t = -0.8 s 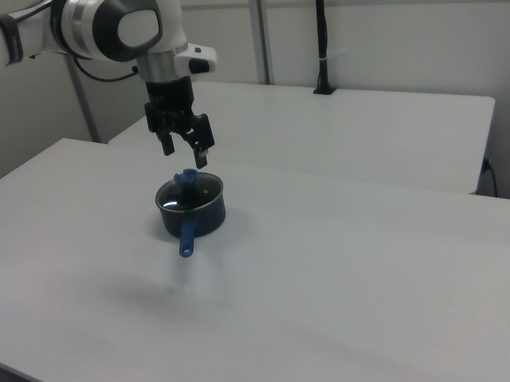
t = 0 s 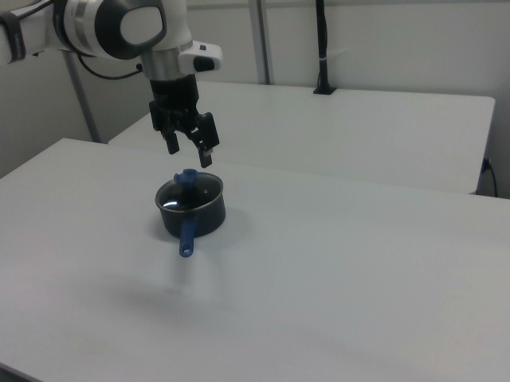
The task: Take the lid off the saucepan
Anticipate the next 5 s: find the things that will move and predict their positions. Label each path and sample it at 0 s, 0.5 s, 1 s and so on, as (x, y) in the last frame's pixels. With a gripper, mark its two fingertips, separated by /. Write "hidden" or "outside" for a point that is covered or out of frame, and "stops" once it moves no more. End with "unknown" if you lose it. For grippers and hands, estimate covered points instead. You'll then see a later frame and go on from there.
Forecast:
glass lid with blue knob: (189, 190) (189, 190) (189, 190) (189, 190) (189, 190) (189, 190) (189, 184) (189, 171) (196, 164) (244, 193) (292, 222)
black robot gripper: (174, 152)/(206, 166) (177, 157)/(206, 170) (181, 161)/(206, 174) (185, 162)/(205, 176) (183, 167)/(200, 179) (182, 173)/(194, 182) (181, 168)/(192, 177) (180, 155)/(193, 163) (187, 147)/(200, 155) (235, 174)/(251, 184) (283, 202)/(301, 213)

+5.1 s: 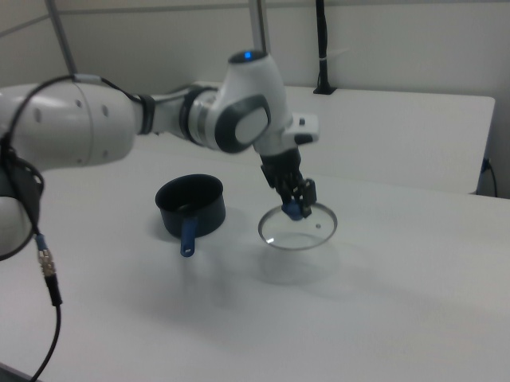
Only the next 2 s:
glass lid with blue knob: (297, 225) (299, 235) (301, 245) stops
black robot gripper: (288, 205)/(307, 216) (289, 211)/(312, 224) (291, 217)/(317, 233) (250, 200)/(279, 215) (182, 167)/(212, 181)

